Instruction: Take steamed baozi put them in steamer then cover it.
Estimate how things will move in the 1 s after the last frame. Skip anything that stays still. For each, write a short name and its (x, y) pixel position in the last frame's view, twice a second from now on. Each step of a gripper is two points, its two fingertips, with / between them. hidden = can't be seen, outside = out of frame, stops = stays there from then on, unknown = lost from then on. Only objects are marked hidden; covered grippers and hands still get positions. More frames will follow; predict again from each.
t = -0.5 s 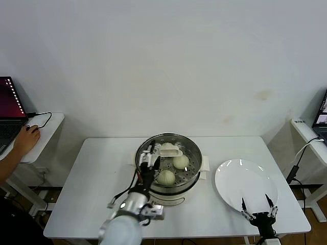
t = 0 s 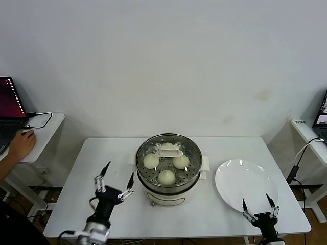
robot's left gripper: (112, 160)/(135, 171) (90, 191)/(115, 193) (90, 208)/(113, 208)
robot's right gripper: (269, 195)/(246, 198) (258, 204)/(236, 208) (251, 208)/(229, 212)

